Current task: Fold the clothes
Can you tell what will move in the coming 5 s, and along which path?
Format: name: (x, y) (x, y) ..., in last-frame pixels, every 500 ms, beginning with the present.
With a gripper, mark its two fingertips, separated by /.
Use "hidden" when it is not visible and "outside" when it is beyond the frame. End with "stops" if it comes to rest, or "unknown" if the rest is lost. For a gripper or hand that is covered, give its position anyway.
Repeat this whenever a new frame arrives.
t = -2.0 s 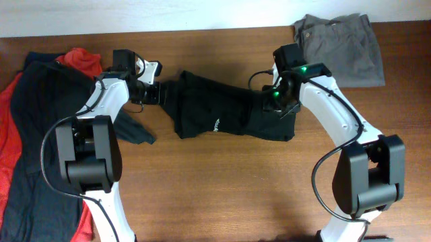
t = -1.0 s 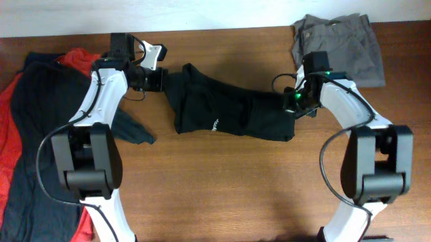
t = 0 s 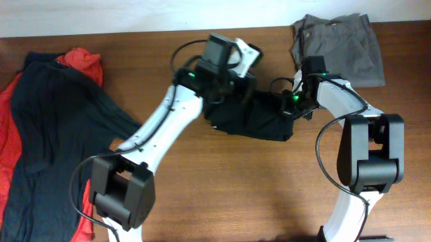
black garment with white logo: (246, 112) (258, 112) (266, 112) (267, 112) (267, 112) (267, 112) (267, 112) (280, 109) (284, 110) (286, 111) (288, 112)
robot's left gripper: (255, 82)/(255, 82) (285, 90)/(292, 94) (284, 72)/(309, 88) (228, 45)/(254, 53) (158, 48)/(186, 44) (155, 48)/(184, 44) (155, 51)/(184, 46) (155, 51)/(184, 47) (155, 51)/(184, 47) (149, 54)/(179, 49) (147, 55)/(177, 51)
robot's right gripper: (281, 114)/(281, 114) (282, 113)/(282, 113) (301, 109)/(303, 110) (303, 93)/(313, 99) (286, 106)/(296, 110) (297, 107)/(308, 112) (291, 102)/(291, 102) (316, 92)/(316, 92) (323, 127)/(326, 128) (313, 97)/(325, 104) (284, 110)/(284, 110)

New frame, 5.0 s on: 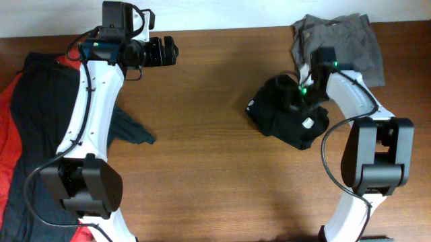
black garment with white logo: (288, 112) (288, 112) (288, 112) (286, 112) (277, 105) (309, 62) (338, 15) (342, 12) (342, 25) (342, 36) (342, 36)
robot's left gripper: (147, 55)/(177, 51) (144, 56)/(175, 52) (141, 58)/(173, 55) (141, 60)/(173, 57) (141, 61)/(173, 58) (140, 61)/(172, 58) (140, 60)/(171, 58) (138, 54)/(170, 52) (137, 53)/(169, 50) stops
robot's right gripper: (284, 110)/(284, 110) (292, 123)/(292, 123) (313, 126)/(330, 138) (305, 127)/(316, 135) (300, 120)/(300, 120) (318, 33)/(319, 34) outside outside (346, 22)/(347, 23) (334, 66)/(344, 88) (361, 26)/(385, 34)

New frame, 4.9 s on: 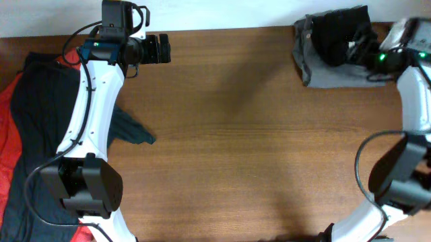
black garment with white logo: (342, 36) (342, 36) (342, 39) (341, 43) (341, 46) stops
robot's right gripper: (350, 47)/(371, 59) (349, 17)/(375, 19) (330, 53)/(356, 58) (342, 20)/(372, 23) (326, 34)/(352, 38) (329, 30)/(356, 34) outside (301, 6)/(309, 30) (302, 16)/(326, 34) (322, 13)/(364, 26) (334, 127)/(360, 143)

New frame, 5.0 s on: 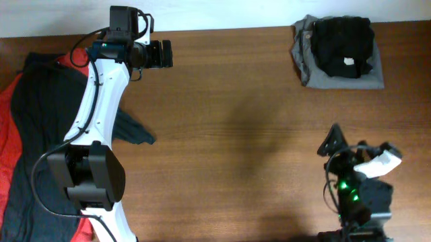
robot's left gripper: (141, 56)/(171, 54) (141, 56)/(171, 54) (141, 56)/(171, 54) (141, 56)/(171, 54) (127, 43)/(166, 44) (123, 91)/(161, 94) (118, 144)/(154, 146) (120, 156)/(153, 156) (116, 154)/(150, 154) stops
robot's right gripper: (334, 127)/(360, 143) (319, 143)/(352, 150) (311, 146)/(344, 149) stops

